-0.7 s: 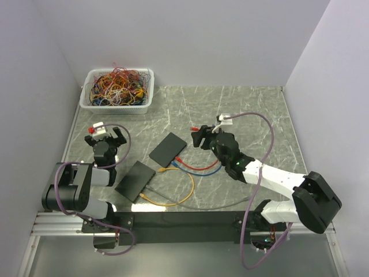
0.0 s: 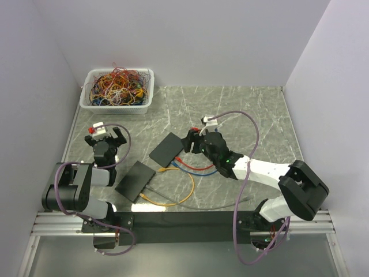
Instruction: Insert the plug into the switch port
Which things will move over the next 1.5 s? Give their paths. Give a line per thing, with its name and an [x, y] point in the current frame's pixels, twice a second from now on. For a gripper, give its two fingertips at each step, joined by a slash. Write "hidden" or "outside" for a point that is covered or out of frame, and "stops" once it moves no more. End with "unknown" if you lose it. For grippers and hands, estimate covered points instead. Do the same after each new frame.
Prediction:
robot's left gripper: [100, 134]/[119, 128] [99, 124]/[118, 118] [103, 133]/[120, 126] [106, 146]/[122, 139]
robot's right gripper: [182, 140]/[193, 138] [176, 142]/[187, 137] [174, 142]/[185, 138] [165, 170]/[175, 162]

